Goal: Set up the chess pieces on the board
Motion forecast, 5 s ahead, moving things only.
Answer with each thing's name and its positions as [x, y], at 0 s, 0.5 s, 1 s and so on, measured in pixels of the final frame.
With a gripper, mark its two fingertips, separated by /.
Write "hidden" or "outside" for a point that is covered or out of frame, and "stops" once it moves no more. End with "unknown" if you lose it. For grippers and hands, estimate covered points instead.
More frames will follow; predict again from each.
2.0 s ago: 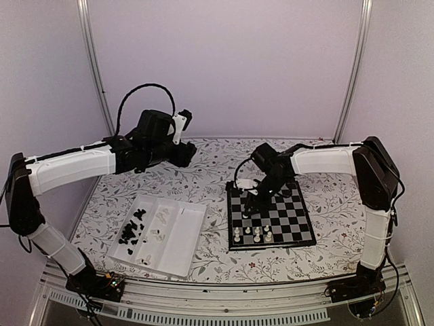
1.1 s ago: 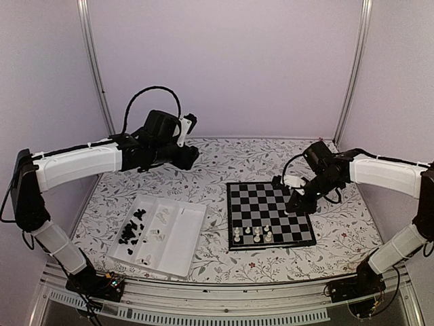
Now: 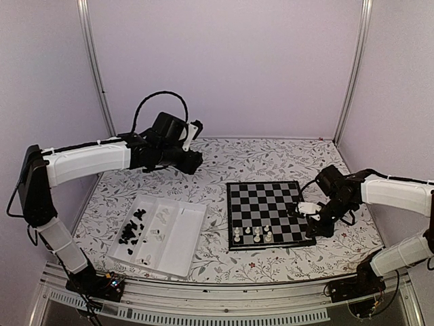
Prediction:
white pawn: [160, 238] [160, 238] [160, 238] [160, 238] hidden hidden hidden hidden hidden hidden [239, 217]
robot's left gripper: [186, 154]/[202, 162] [188, 157]/[203, 166] [187, 161]/[201, 170] [155, 208]/[163, 211] [152, 233]/[160, 236] [155, 236]/[160, 238] [159, 227]/[161, 228] [207, 196]/[208, 197] [238, 212]/[239, 213] [241, 211]/[248, 216] [183, 146]/[199, 153]
robot's right gripper: [308, 235]/[308, 233] [307, 234]/[308, 230] [305, 228]/[307, 218] [289, 203]/[291, 193] [284, 205]/[286, 195] [284, 199]/[287, 188] [286, 201]/[289, 189] [288, 200]/[292, 189] [288, 201]/[291, 190] [286, 204]/[289, 193] [257, 202]/[258, 191]

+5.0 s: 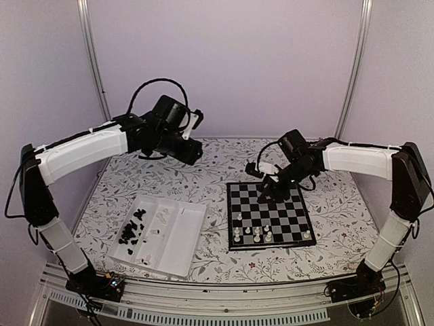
white pawn: [239, 217] [239, 217] [240, 216] [257, 212] [274, 208] [294, 217] [303, 224] [303, 226] stops
robot's left gripper: [188, 150]/[203, 157] [157, 144]/[173, 146] [159, 139]/[174, 140] [161, 141]/[175, 142] [161, 141]/[176, 142] [162, 140]/[176, 142] [162, 142]/[177, 143] [163, 143]/[177, 145] [164, 148]/[176, 150] [146, 214]/[157, 216] [143, 250]/[156, 253]
robot's right gripper: [259, 202]/[260, 191] [242, 215]/[243, 205] [240, 217]/[240, 213] [240, 215]/[240, 214] [265, 209]/[265, 208] [299, 217]/[299, 216] [304, 221]/[304, 220] [304, 226]/[305, 222] [298, 213]/[300, 206] [282, 206]/[283, 199] [276, 206]/[278, 199]

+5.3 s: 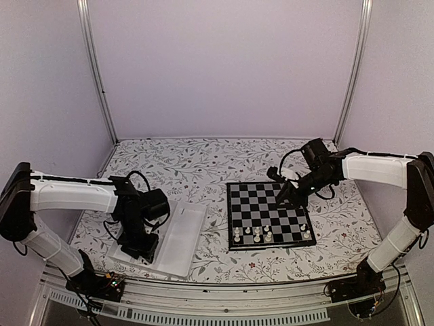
white knight: [141, 261] [143, 257] [144, 252] [144, 248] hidden hidden [145, 246] stops
robot's left gripper: [139, 259]/[152, 263] [137, 264]/[149, 269] [142, 248]/[152, 252] [141, 247]/[151, 251] [141, 254]/[150, 258] [141, 258]/[148, 260] [147, 236]/[151, 238] [185, 200]/[189, 203] [206, 198]/[210, 201] [212, 199]/[215, 203] [210, 197]/[217, 204]
robot's right gripper: [276, 206]/[277, 199] [276, 207]/[278, 200] [277, 207]/[278, 200] [276, 207]/[278, 200] [276, 208]/[278, 201] [276, 209]/[278, 202] [273, 198]/[274, 191] [243, 178]/[243, 174] [219, 195]/[217, 193] stops

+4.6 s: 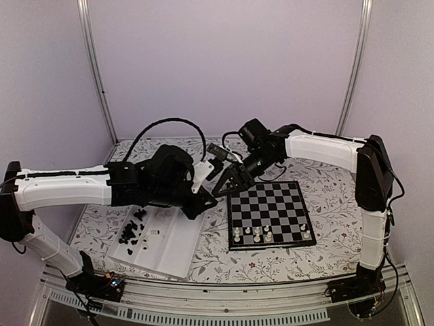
white bishop: hidden hidden [271, 209] [285, 224] [288, 232] [289, 236] stops
robot's left gripper: [212, 200]/[216, 203] [207, 194]/[216, 202] [199, 185]/[210, 194] [199, 186]/[210, 195] [197, 186]/[208, 196] [195, 187]/[207, 197] [157, 212]/[168, 216] [142, 237]/[153, 239] [140, 248]/[149, 249] [143, 247]/[147, 248] [160, 224]/[164, 225]
robot's right gripper: [215, 195]/[214, 194] [225, 201]/[225, 200] [272, 207]/[273, 205] [287, 223]/[287, 221] [290, 233]/[290, 232] [289, 238]/[289, 231] [279, 219]/[279, 210] [276, 222]/[276, 213] [275, 222]/[275, 213] [275, 222]/[275, 214] [264, 198]/[264, 189]

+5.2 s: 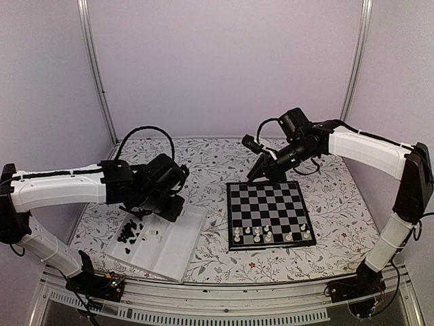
white knight: hidden hidden hidden hidden hidden hidden [238, 196] [274, 202] [298, 218] [298, 230] [298, 235]
robot's left gripper: [176, 207]/[180, 209] [209, 198]/[213, 201] [218, 200]/[221, 203] [219, 200]/[223, 203] [221, 198]/[224, 201] [221, 197]/[225, 201] [196, 170]/[212, 184] [168, 126]/[196, 135] [175, 126]/[202, 137] [175, 134]/[200, 146] [176, 137]/[201, 150]
robot's right gripper: [248, 185]/[249, 178] [227, 195]/[226, 195] [225, 194]/[223, 196] [228, 188]/[226, 189] [225, 192]/[224, 193] [225, 196]/[224, 196] [243, 191]/[243, 190] [276, 199]/[276, 198] [302, 217]/[302, 216] [300, 233]/[300, 232] [298, 234]/[298, 231]

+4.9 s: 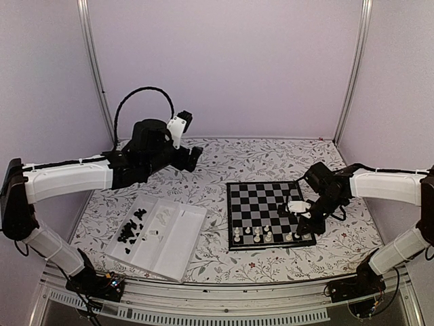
robot's left gripper: [176, 137]/[201, 149] [176, 139]/[201, 152] [165, 184]/[172, 186] [161, 210]/[167, 212] [158, 208]/[166, 213] [157, 214]/[164, 222] [159, 213]/[165, 221] [158, 219]/[163, 223] [159, 215]/[163, 217] [190, 164]/[194, 165] [208, 147]/[211, 147]
robot's right gripper: [298, 233]/[298, 232] [298, 237]/[298, 230] [290, 217]/[291, 208] [286, 216]/[287, 208] [285, 215]/[286, 207] [283, 219]/[284, 211] [282, 221]/[283, 212] [282, 221]/[282, 213] [277, 211]/[277, 203] [247, 169]/[247, 162] [217, 169]/[215, 164]

